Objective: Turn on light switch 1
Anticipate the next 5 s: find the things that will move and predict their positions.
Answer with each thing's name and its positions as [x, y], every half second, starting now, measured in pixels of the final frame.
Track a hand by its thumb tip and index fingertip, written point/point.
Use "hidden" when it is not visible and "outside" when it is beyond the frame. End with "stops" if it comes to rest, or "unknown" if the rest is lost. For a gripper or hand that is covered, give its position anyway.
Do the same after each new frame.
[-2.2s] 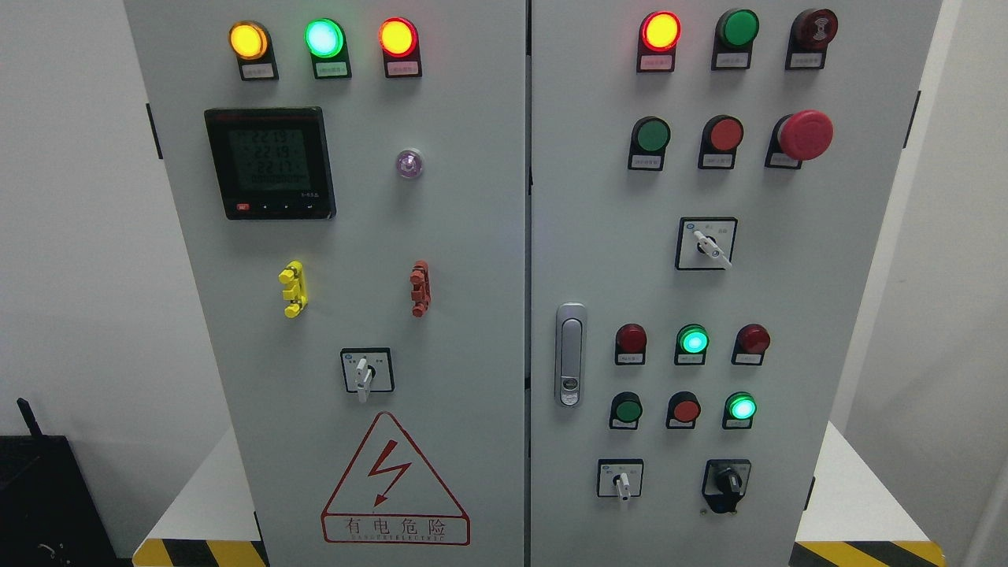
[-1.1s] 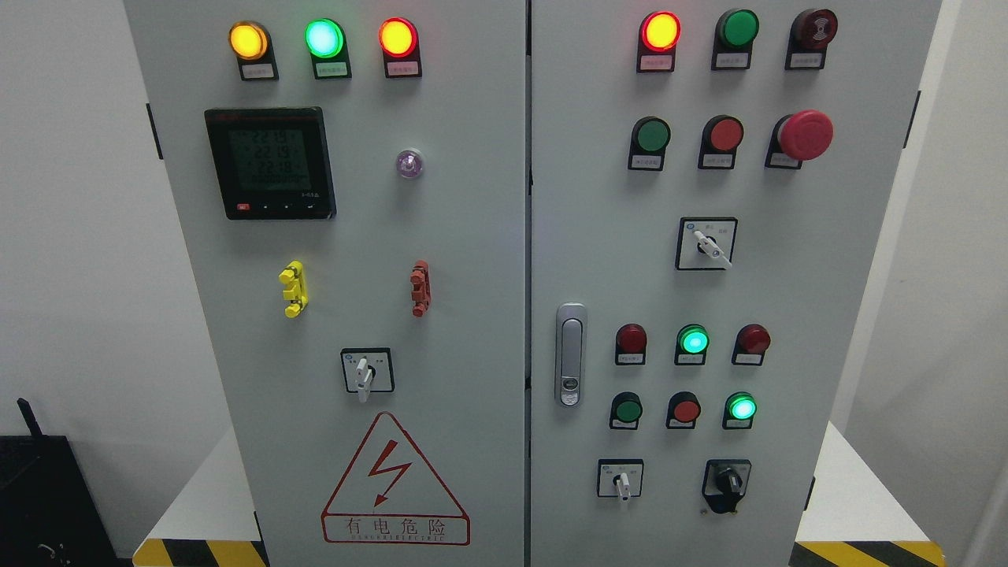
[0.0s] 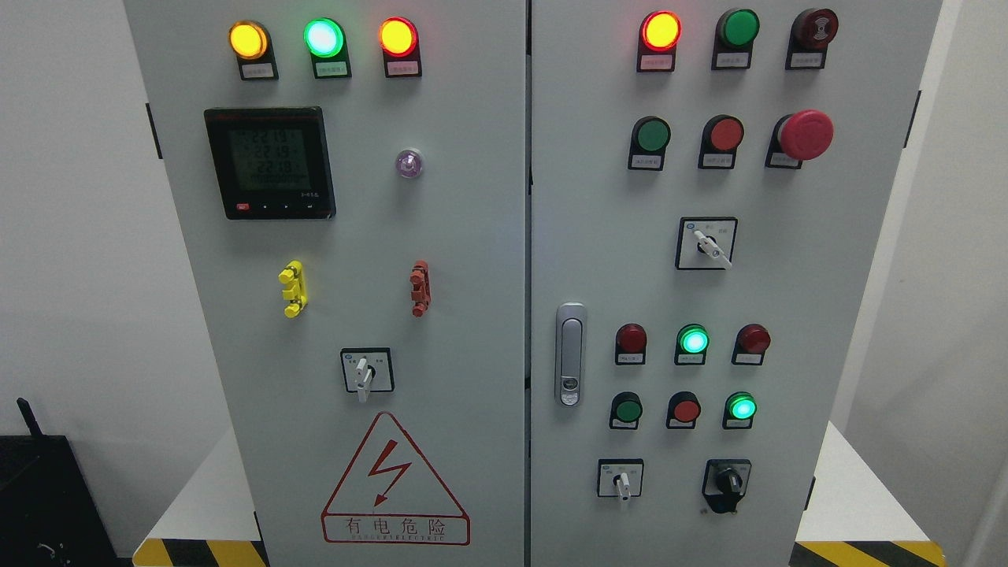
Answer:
grey robot hand: outside outside outside [384, 552]/[358, 546] [388, 491]/[361, 487] [391, 461]/[361, 460] [388, 440]/[355, 443] [377, 425]/[345, 427] [371, 410]/[339, 412] [374, 398]/[343, 402] [377, 391]/[349, 396]

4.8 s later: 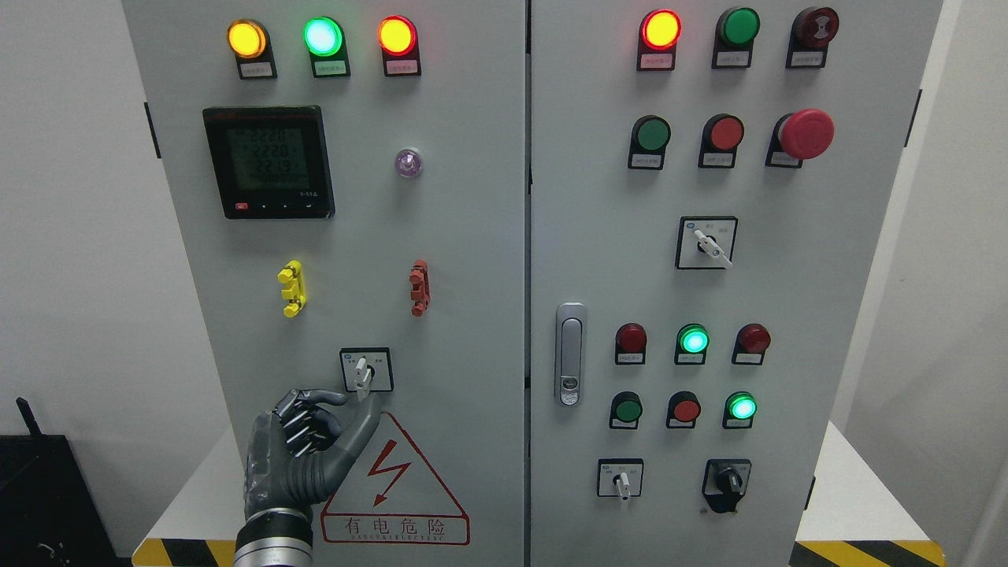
grey robot hand: [376, 394]/[347, 398] [378, 387]/[350, 394] [378, 383]/[351, 391] [378, 380]/[353, 388] [379, 379]/[355, 387] [381, 376]/[357, 385] stops

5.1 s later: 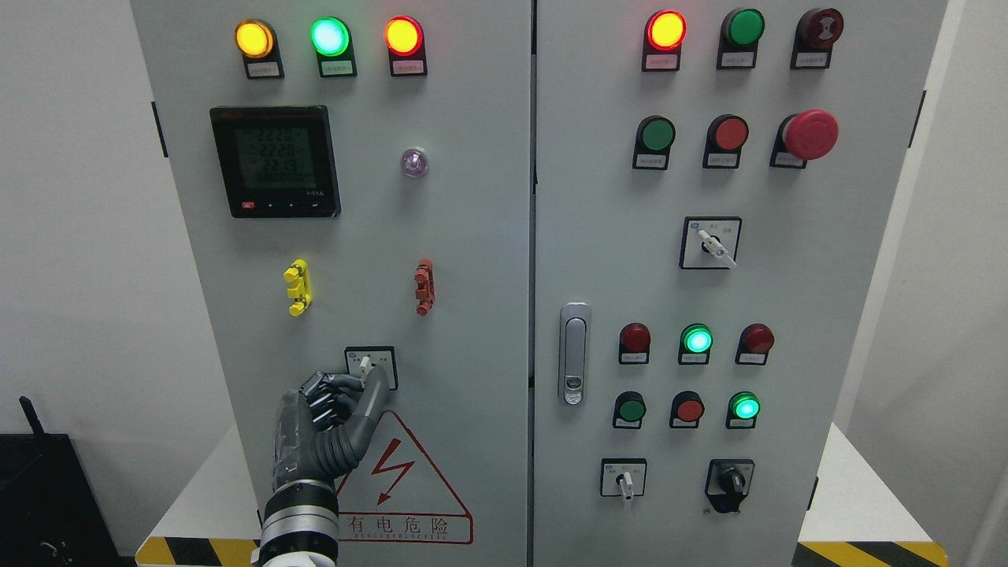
grey robot hand: [378, 369]/[364, 384] [380, 371]/[359, 383] [381, 372]/[356, 383] [380, 371]/[355, 383] [376, 364]/[353, 383] [376, 362]/[354, 383] [369, 363]/[350, 385] [369, 365]/[351, 387] [375, 371]/[354, 392] [366, 398]/[350, 417] outside

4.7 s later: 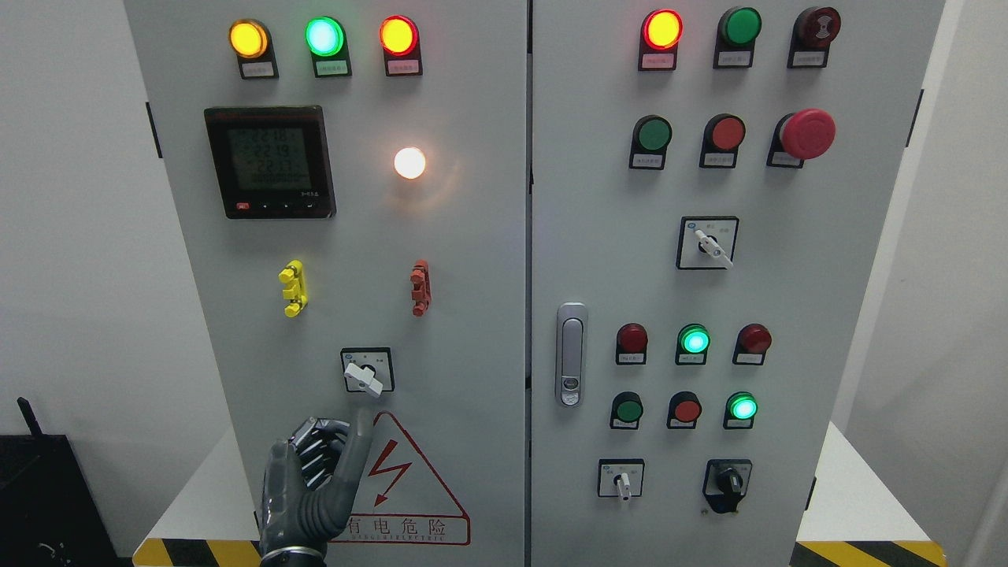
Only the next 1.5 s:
robot's left hand: [354, 453] outside outside outside

